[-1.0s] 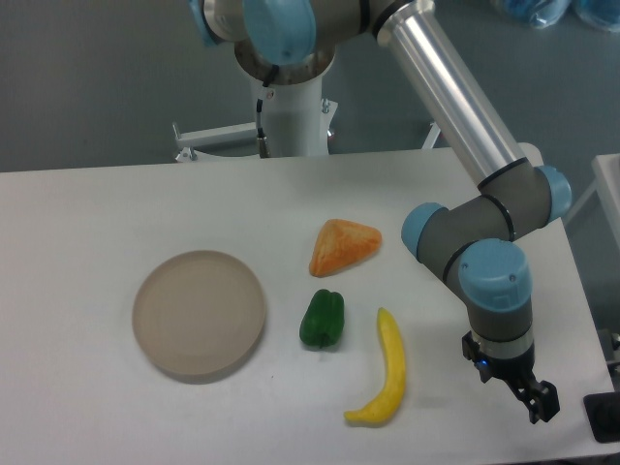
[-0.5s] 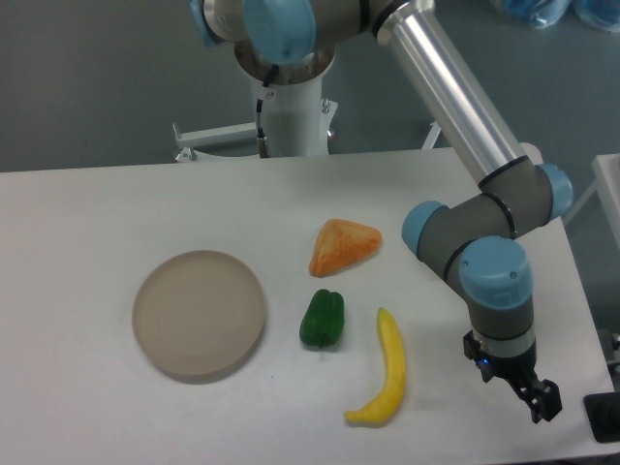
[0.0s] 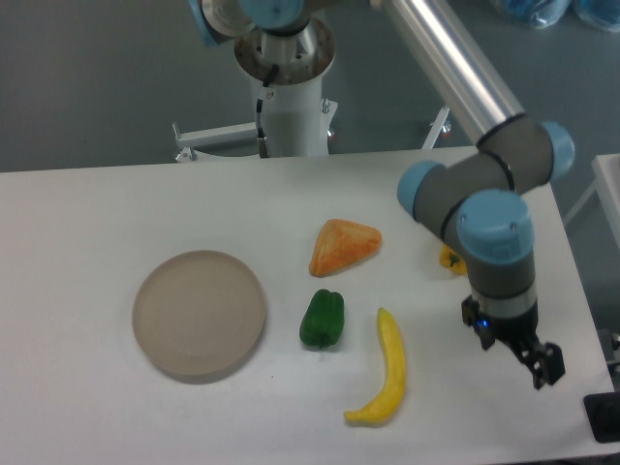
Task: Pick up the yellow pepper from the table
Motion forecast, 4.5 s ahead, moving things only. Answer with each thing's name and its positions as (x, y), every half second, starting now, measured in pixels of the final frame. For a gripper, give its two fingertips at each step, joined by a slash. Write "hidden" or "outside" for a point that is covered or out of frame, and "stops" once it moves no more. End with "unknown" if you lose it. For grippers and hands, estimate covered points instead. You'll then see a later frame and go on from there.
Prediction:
yellow bell pepper: (461, 247) (461, 247) (461, 247) (461, 247) (461, 247) (461, 247) (463, 250) (471, 266) (479, 281) (485, 293)
gripper: (542, 385)/(492, 349) (538, 284)/(487, 253) (533, 235)/(483, 210) (515, 236)/(465, 216) (501, 244)/(453, 224) (492, 249)/(446, 228) (485, 253)/(445, 236) (476, 252)/(456, 243) (494, 260)/(473, 251) (505, 304)/(483, 292)

